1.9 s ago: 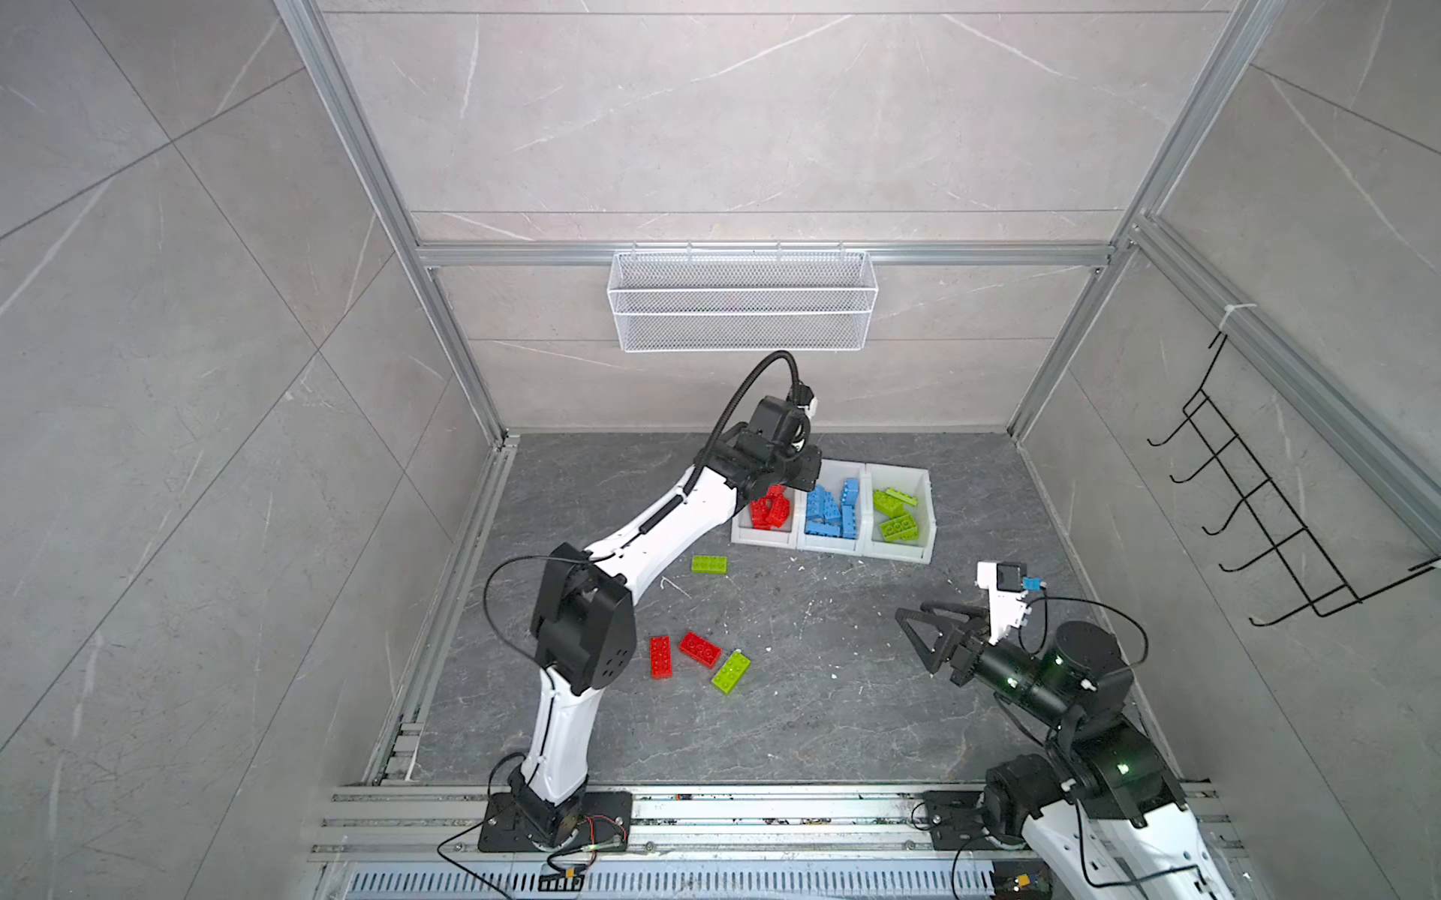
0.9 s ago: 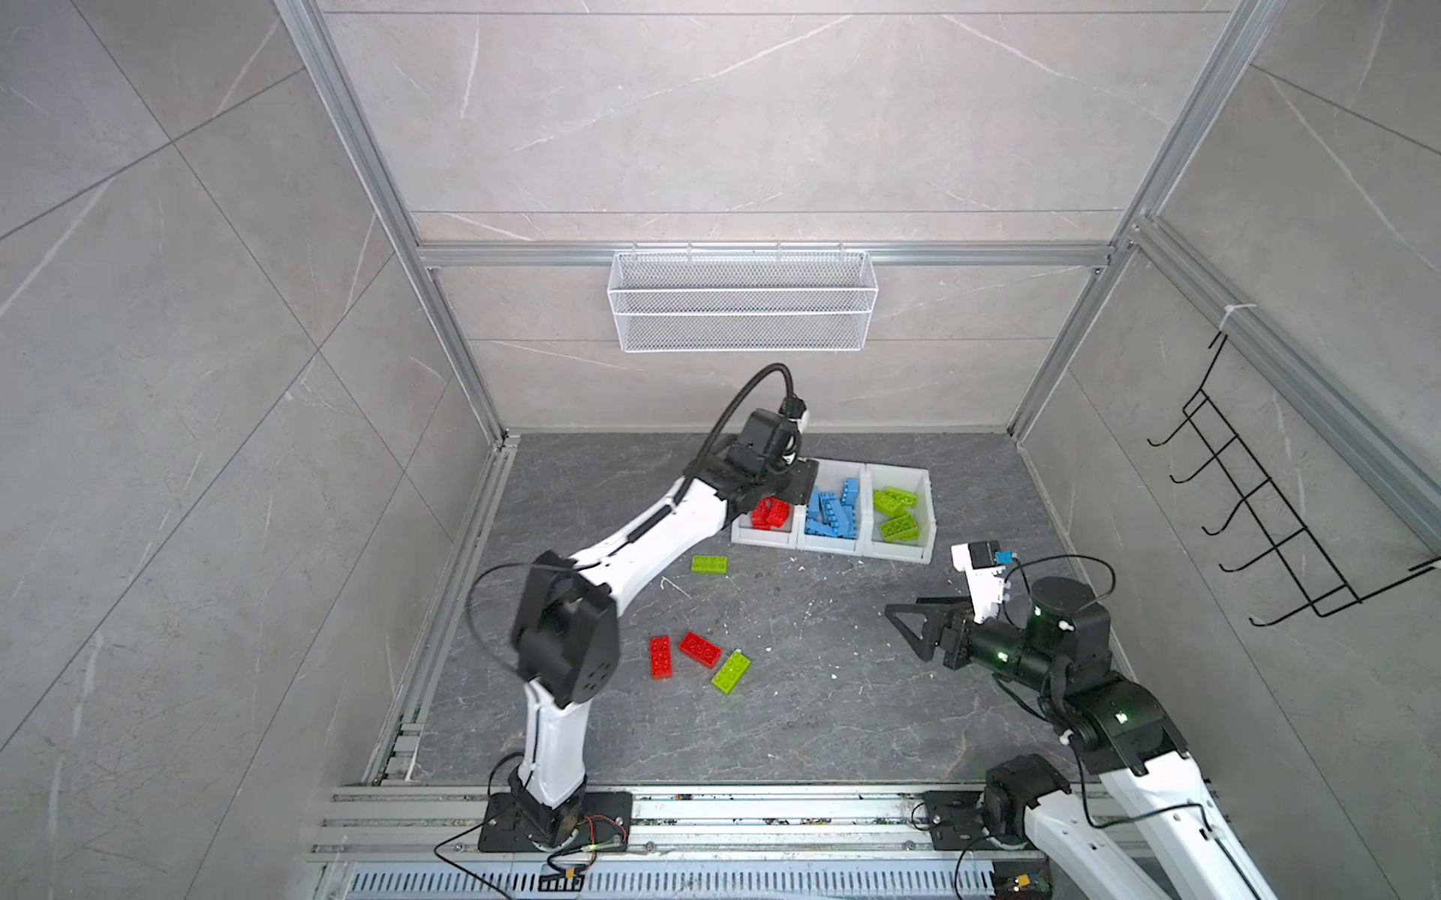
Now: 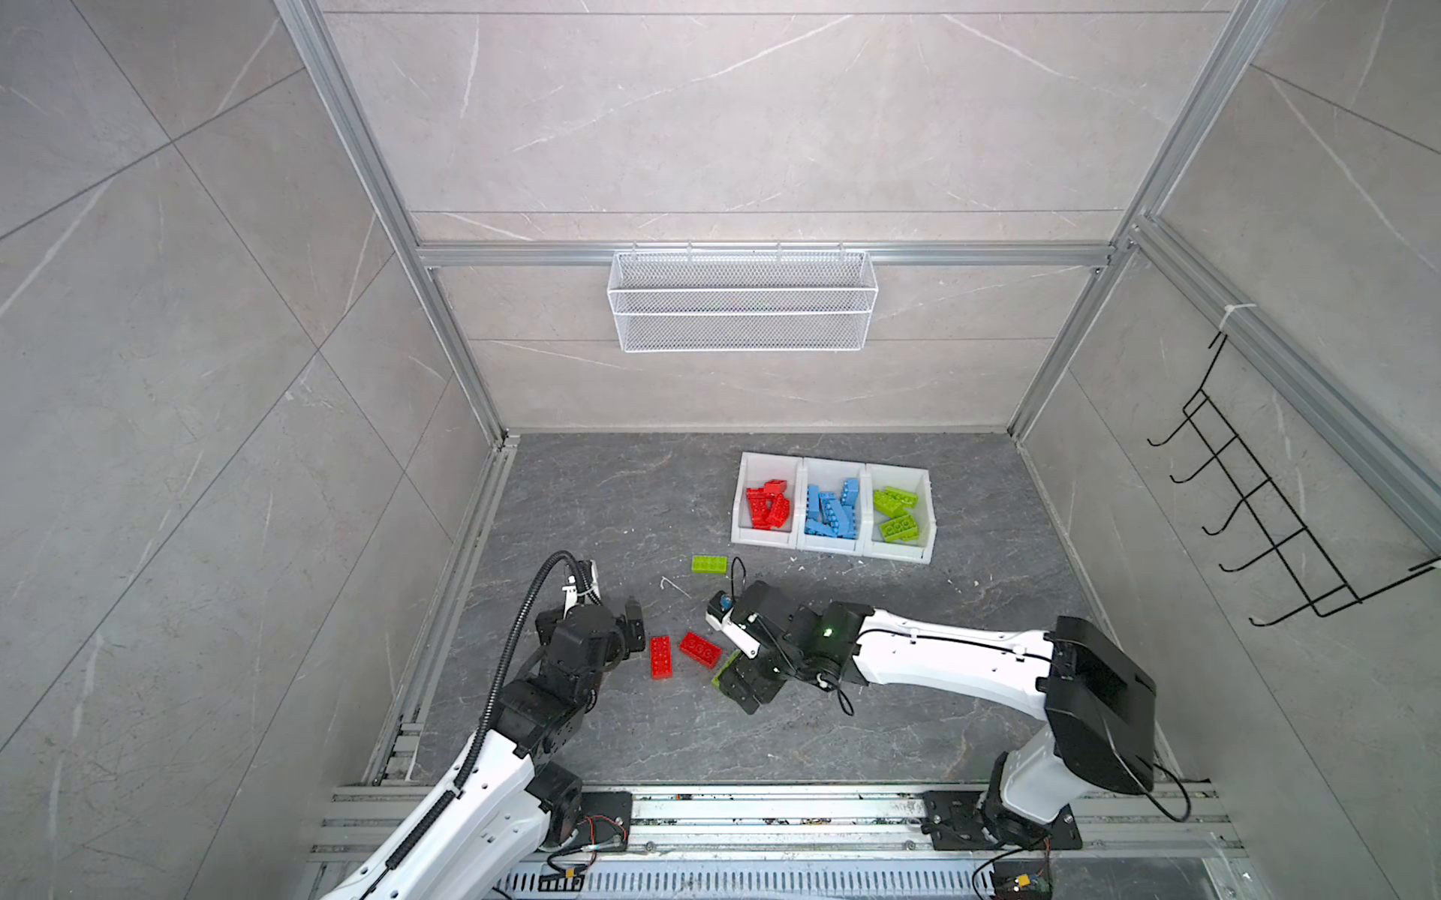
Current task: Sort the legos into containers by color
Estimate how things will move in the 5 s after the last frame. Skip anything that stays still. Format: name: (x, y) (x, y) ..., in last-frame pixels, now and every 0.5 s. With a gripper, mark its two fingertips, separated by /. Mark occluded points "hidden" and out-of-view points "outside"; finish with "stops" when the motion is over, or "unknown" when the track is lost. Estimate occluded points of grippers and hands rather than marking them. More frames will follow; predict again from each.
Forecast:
green lego brick: (732, 670) hidden hidden hidden (807, 586) (894, 528) (894, 525) hidden (894, 524) stops
right gripper: (723, 686)/(745, 666) (714, 682)/(741, 670) (716, 682)/(739, 668) (749, 642)/(767, 627) (797, 589)/(812, 573) (876, 514)/(887, 498) (884, 497)/(894, 478) (832, 511)/(847, 495) (743, 592)/(765, 582) (698, 643)/(721, 636) (684, 653)/(707, 643)

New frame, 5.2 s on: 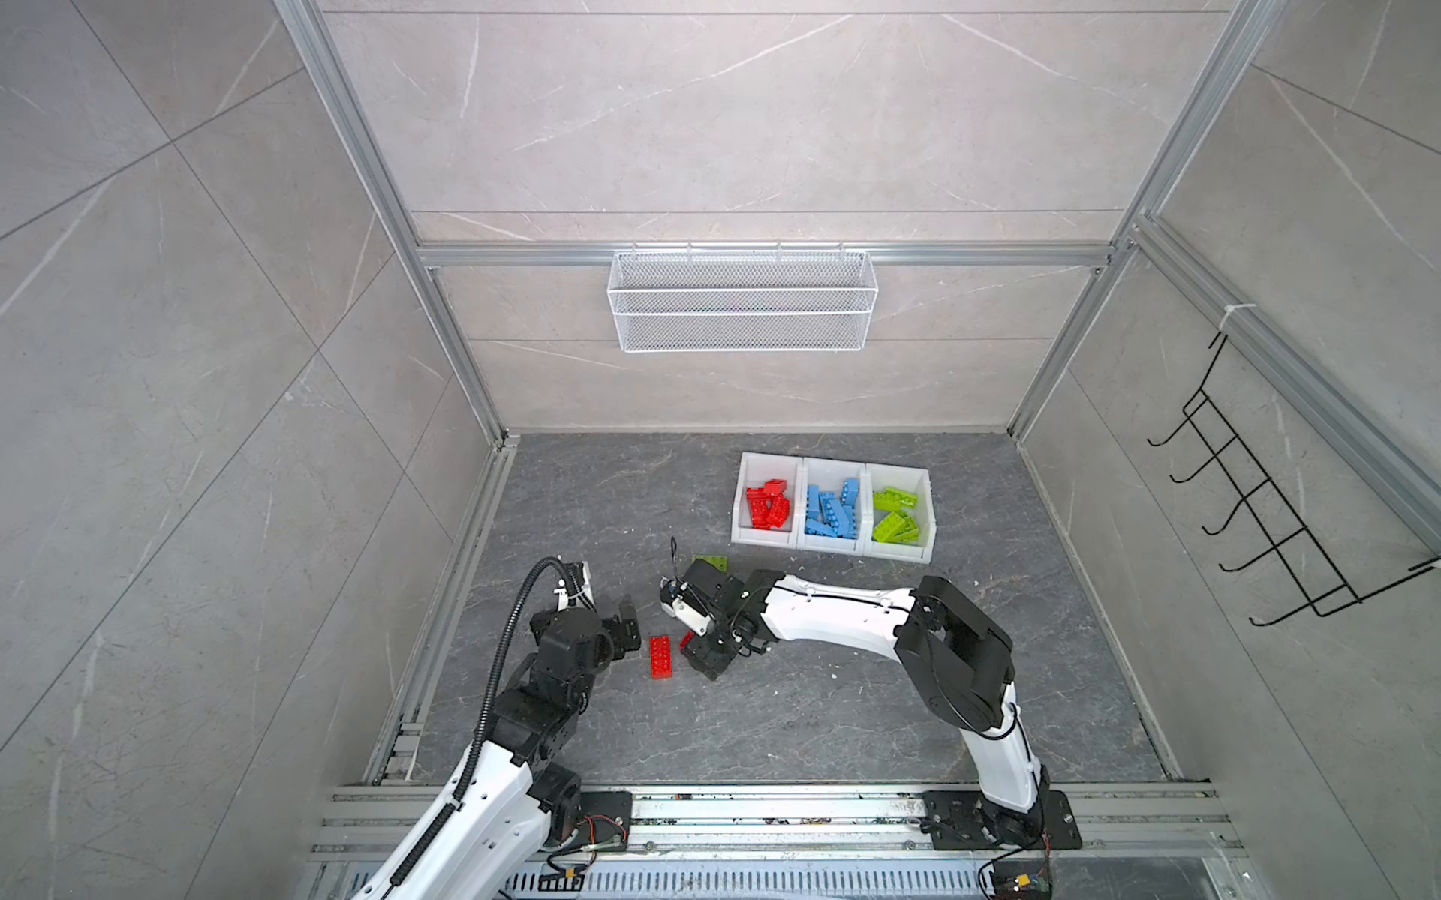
red lego brick: (700, 650) (705, 646) (743, 553) (761, 500) (770, 488) (770, 488) (770, 488) (770, 488) (770, 488) (770, 488) hidden
red lego brick: (660, 657) (660, 657) (660, 657) (660, 657) (660, 657) (660, 657) (660, 657) hidden hidden (699, 617) (775, 487)
left gripper: (628, 601)/(637, 646) (628, 601)/(637, 646) (628, 601)/(637, 646) (630, 604)/(639, 647) (630, 603)/(639, 648) (635, 592)/(646, 632) (666, 657)/(696, 659) (662, 659)/(698, 659) (669, 654)/(693, 649) (694, 613)/(717, 605) (764, 485)/(784, 481)
right gripper: (687, 655)/(707, 641) (698, 652)/(714, 639) (739, 567)/(754, 551) (756, 514)/(769, 497) (761, 493)/(770, 470) (815, 484)/(847, 475) (856, 531)/(887, 522) (844, 540)/(876, 531) (840, 548)/(871, 540) (842, 571)/(871, 567) (852, 599)/(881, 597)

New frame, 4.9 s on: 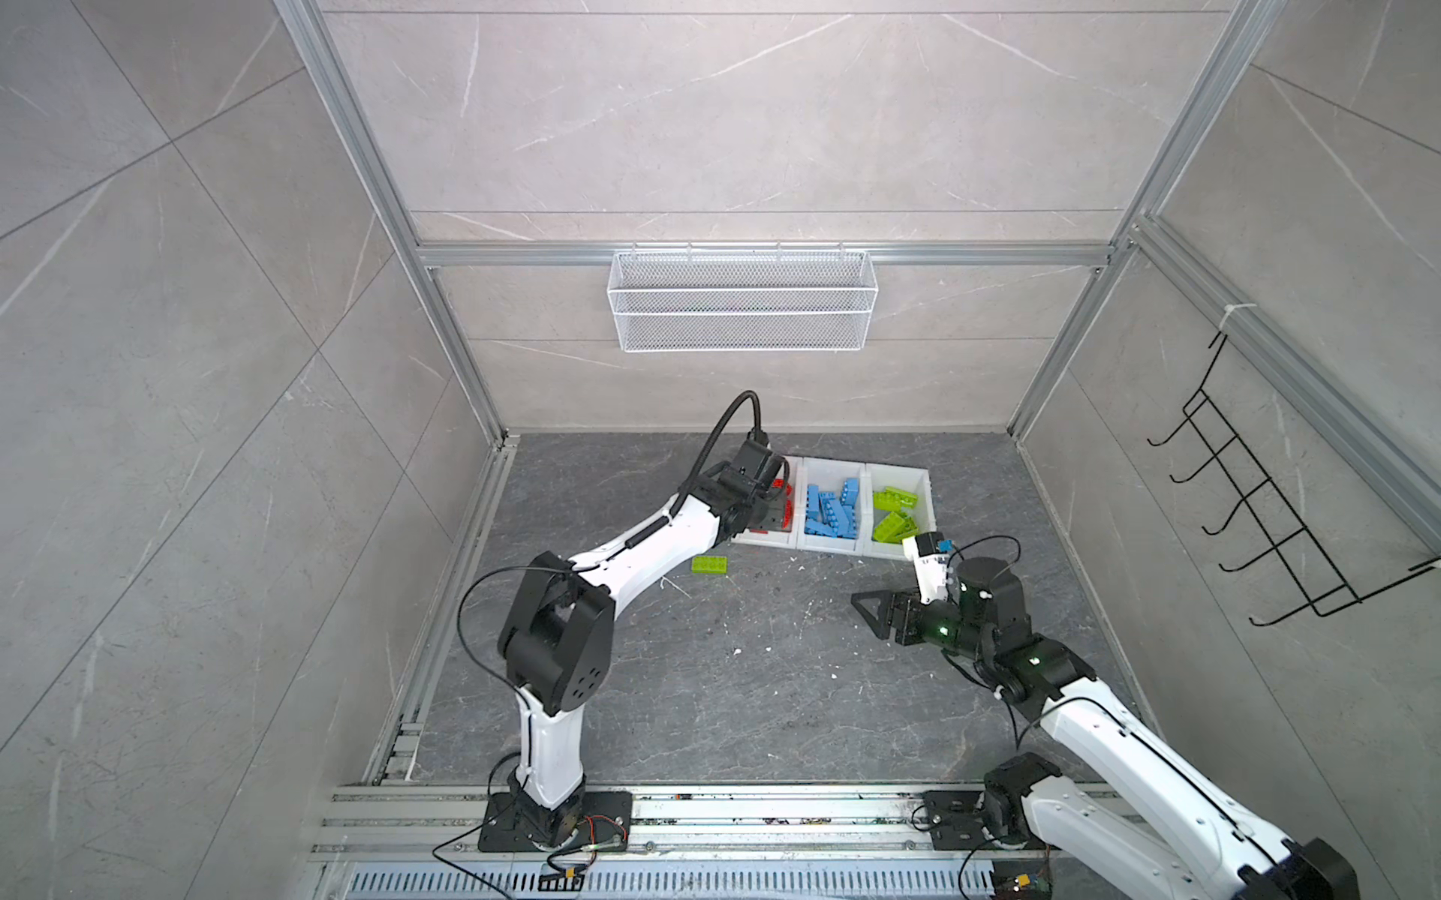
green lego brick: (709, 565) (709, 565) (709, 565) (709, 565) hidden hidden hidden hidden hidden hidden (889, 524)
left gripper: (765, 484)/(786, 479) (757, 490)/(777, 490) (734, 508)/(757, 518) (643, 552)/(650, 593) (626, 599)/(635, 644) (618, 610)/(627, 657) stops
right gripper: (851, 596)/(880, 594) (853, 610)/(883, 607) (826, 608)/(855, 602) (735, 599)/(755, 586) (693, 581)/(714, 567) (680, 574)/(699, 559) (674, 562)/(698, 566) (673, 562)/(698, 569) (748, 544)/(767, 542) (833, 523)/(846, 511) (885, 515)/(894, 490)

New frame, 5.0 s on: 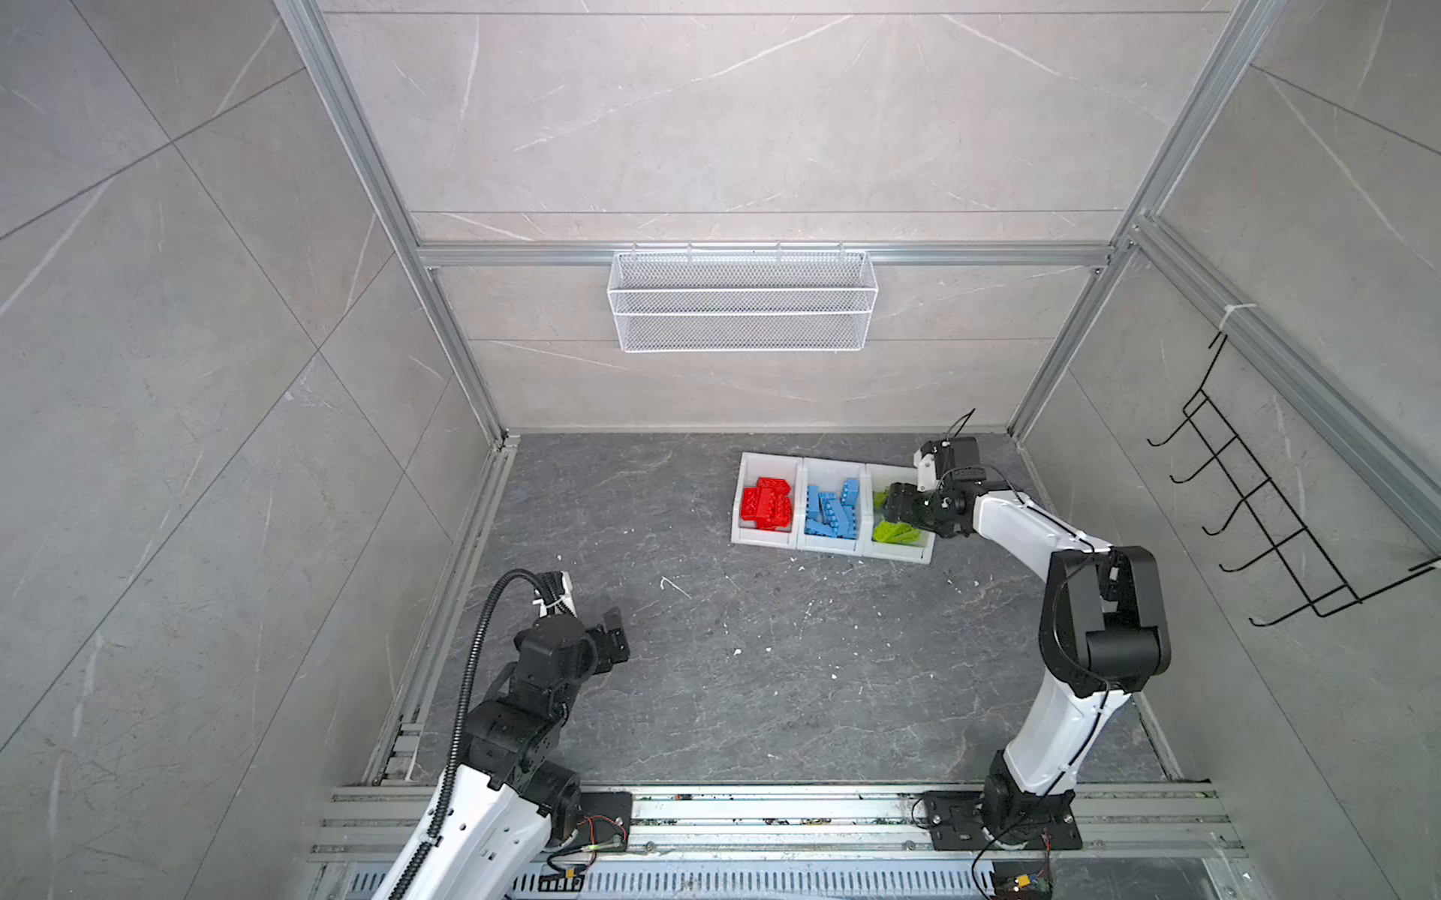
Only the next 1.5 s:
left gripper: (615, 612)/(626, 657) (617, 594)/(628, 637) (606, 562)/(615, 598) (596, 567)/(605, 603)
right gripper: (885, 515)/(894, 490) (907, 493)/(925, 477) (932, 589)/(941, 560) (924, 594)/(933, 567)

